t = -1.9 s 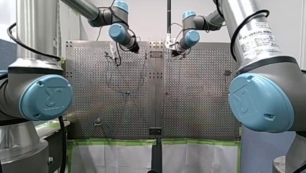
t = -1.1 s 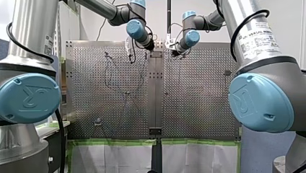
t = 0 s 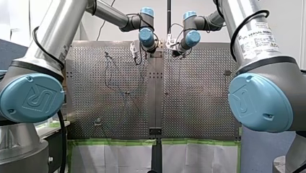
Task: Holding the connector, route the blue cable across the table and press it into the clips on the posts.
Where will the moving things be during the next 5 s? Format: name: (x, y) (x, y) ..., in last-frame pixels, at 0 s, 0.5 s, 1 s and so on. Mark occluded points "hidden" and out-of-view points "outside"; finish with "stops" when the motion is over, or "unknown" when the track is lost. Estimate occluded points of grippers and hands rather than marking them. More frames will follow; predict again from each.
robot's left gripper: (153, 48) (154, 54) (154, 52) (153, 53) (156, 57) (155, 65) (154, 73) (154, 86) (155, 99) (159, 96) (159, 96)
robot's right gripper: (174, 53) (174, 53) (174, 54) (174, 54) (173, 55) (173, 62) (175, 71) (179, 81) (182, 89) (184, 91) (187, 93)

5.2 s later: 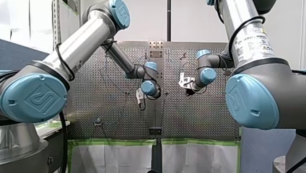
robot's left gripper: (158, 93) (156, 91) (156, 94) (161, 90) (171, 90) (177, 83) (180, 90) (180, 96) (182, 96) (179, 94) (179, 89)
robot's right gripper: (188, 92) (193, 92) (193, 88) (193, 88) (193, 88) (196, 88) stops

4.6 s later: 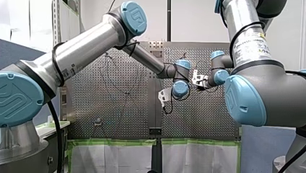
robot's left gripper: (179, 93) (180, 88) (180, 96) (183, 90) (180, 89) (179, 80) (178, 70) (178, 53) (179, 54) (176, 56) (175, 59)
robot's right gripper: (198, 87) (198, 87) (198, 87) (197, 87) (197, 86) (198, 73) (198, 61) (197, 54) (197, 53) (198, 54) (199, 55)

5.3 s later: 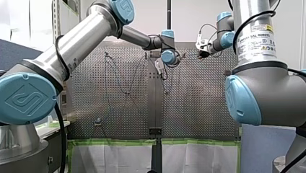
robot's left gripper: (176, 59) (176, 61) (176, 55) (179, 51) (174, 47) (165, 39) (162, 62) (156, 84) (151, 93) (144, 100) (138, 108)

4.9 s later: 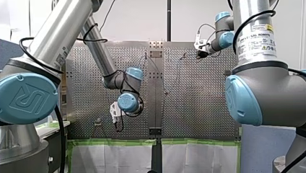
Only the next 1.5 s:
robot's left gripper: (138, 107) (133, 112) stops

